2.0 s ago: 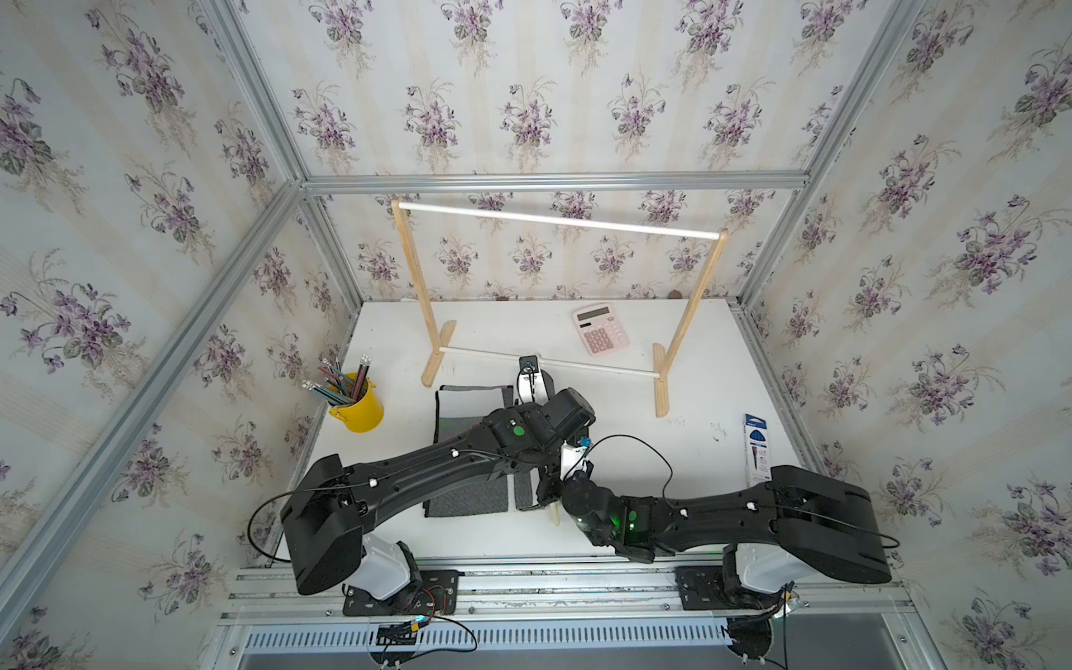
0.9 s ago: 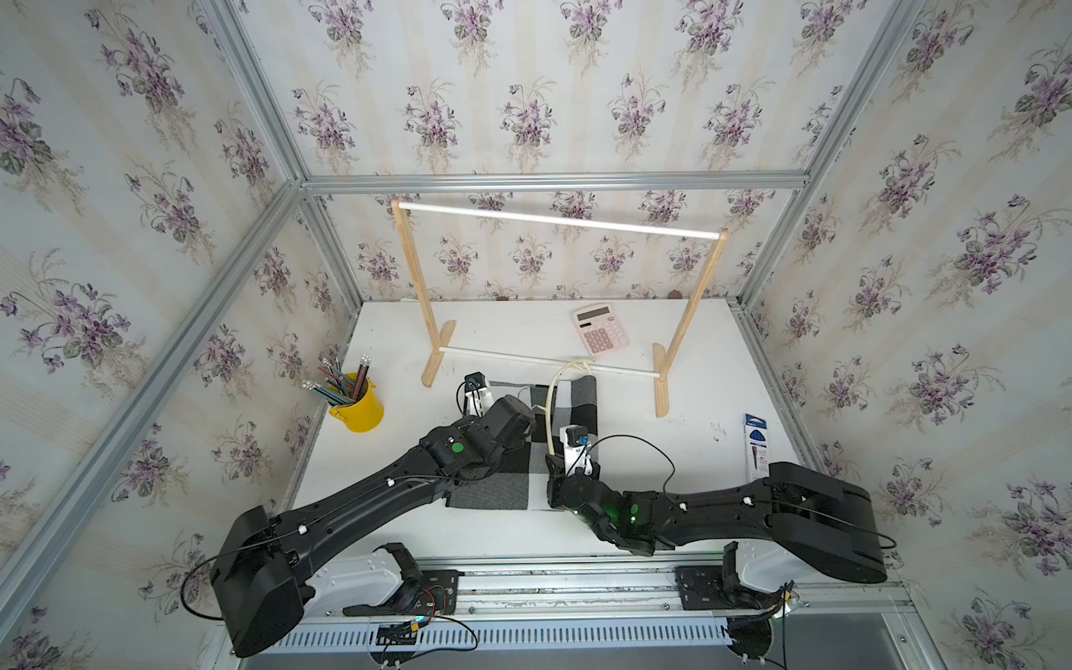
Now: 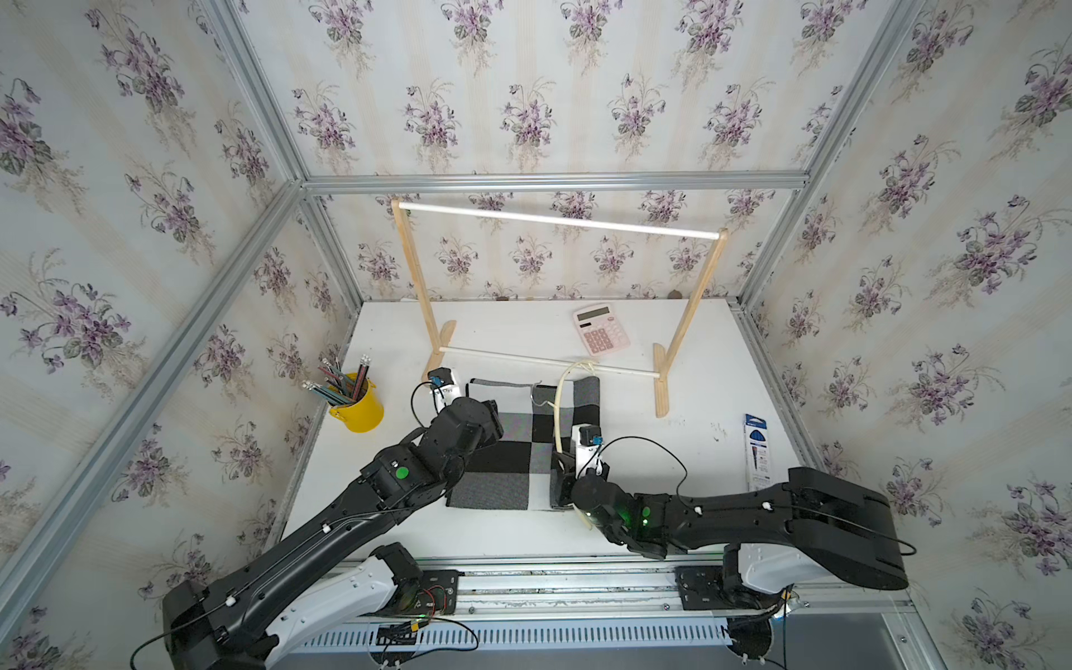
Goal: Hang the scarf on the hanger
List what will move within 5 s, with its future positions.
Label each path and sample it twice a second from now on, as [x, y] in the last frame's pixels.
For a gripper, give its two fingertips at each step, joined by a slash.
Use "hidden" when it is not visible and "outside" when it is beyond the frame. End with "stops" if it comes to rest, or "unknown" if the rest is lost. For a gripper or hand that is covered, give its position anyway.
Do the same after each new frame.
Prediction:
black and grey checked scarf: [526, 444] [548, 444] [548, 442] [548, 442] [548, 442] [547, 442] [543, 444] [565, 432] [568, 424] [565, 419] [564, 403]
wooden hanger: [566, 435] [598, 442] [598, 442] [599, 442] [600, 442] [601, 442] [608, 441] [608, 429] [616, 420] [611, 422] [615, 405]
robot's left gripper: [467, 413]/[496, 404] [513, 422]/[526, 419] [552, 430]/[563, 426] [572, 441]/[580, 438] [576, 444]/[584, 440] [585, 443]/[586, 442] [583, 402]/[584, 402] [567, 366]/[568, 366] [541, 352]/[542, 352] [527, 344]/[529, 344] [510, 356]/[511, 356]
robot's right gripper: [554, 454]/[558, 453] [587, 449]/[590, 449] [584, 449]/[587, 449] [588, 449]/[591, 449] [589, 451]/[591, 451] [589, 452]/[591, 452] [600, 450]/[602, 450] [600, 442]/[601, 442] [613, 441]/[613, 440] [607, 442]/[607, 442] [610, 421]/[610, 420]

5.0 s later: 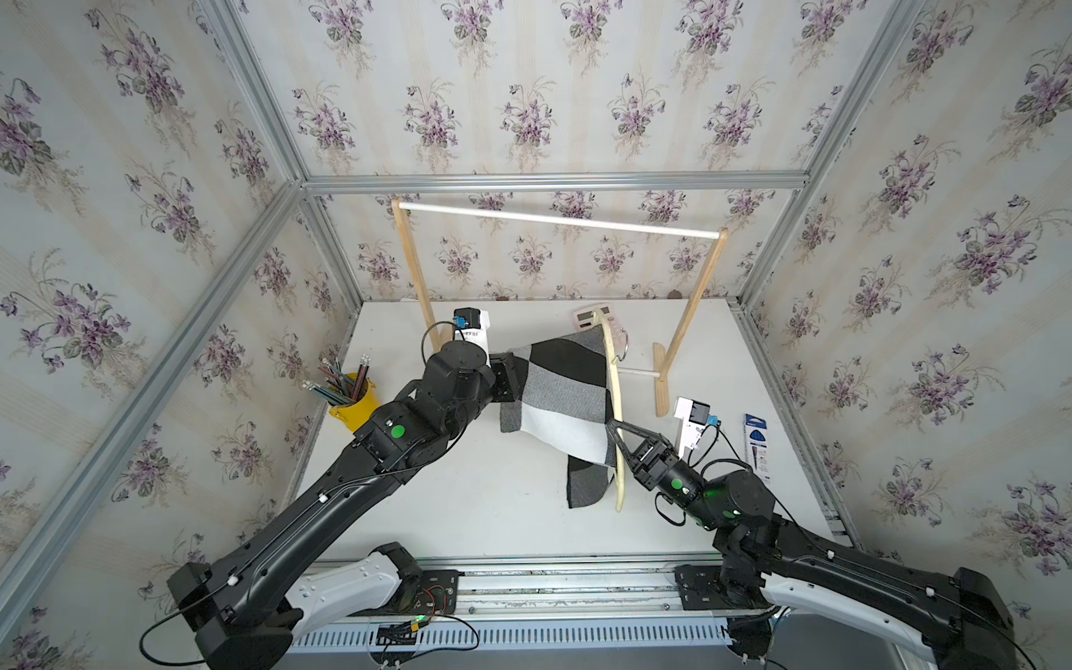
black and grey checked scarf: [565, 404] [562, 395] [558, 396] [560, 397] [562, 399] [569, 399] [575, 398] [586, 392] [600, 377] [586, 363] [572, 348]
wooden hanger: [615, 405] [618, 394] [622, 396] [620, 392] [612, 384] [605, 378] [600, 372] [605, 367] [608, 355] [594, 336] [579, 316]
robot's left gripper: [511, 355]/[512, 355] [489, 359]/[491, 359] [481, 366]/[482, 366] [478, 380]/[480, 380] [492, 402]/[493, 402] [516, 409]/[517, 409] [533, 426]/[534, 426] [536, 423]/[539, 422] [528, 426]/[547, 422] [479, 385]/[502, 381] [460, 383]/[483, 378]
robot's right gripper: [610, 423]/[610, 422] [616, 410]/[616, 409] [624, 412]/[625, 411] [623, 406]/[624, 406] [613, 396]/[614, 396] [602, 391]/[604, 390] [600, 385]/[602, 384] [600, 384]/[601, 383] [601, 375]/[602, 374] [580, 335]/[582, 335] [564, 302]/[566, 303]

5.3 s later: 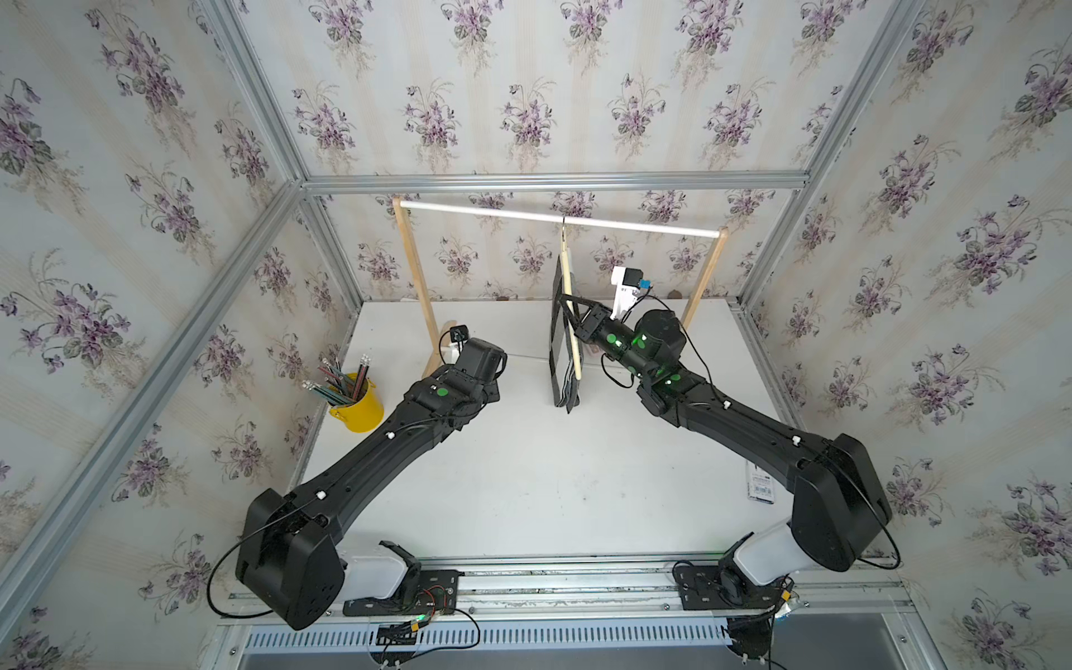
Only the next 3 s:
robot's left gripper: [464, 381]/[486, 377] [465, 379]/[487, 375] [457, 377]/[480, 373] [406, 369]/[445, 365] [392, 397]/[427, 395] [408, 387]/[442, 388] [410, 387]/[444, 387]
robot's right gripper: [561, 297]/[563, 298] [566, 290]/[568, 291] [564, 303]/[583, 309] [618, 361]/[655, 363] [694, 391]/[737, 400] [683, 389]/[724, 392] [679, 380]/[719, 382]

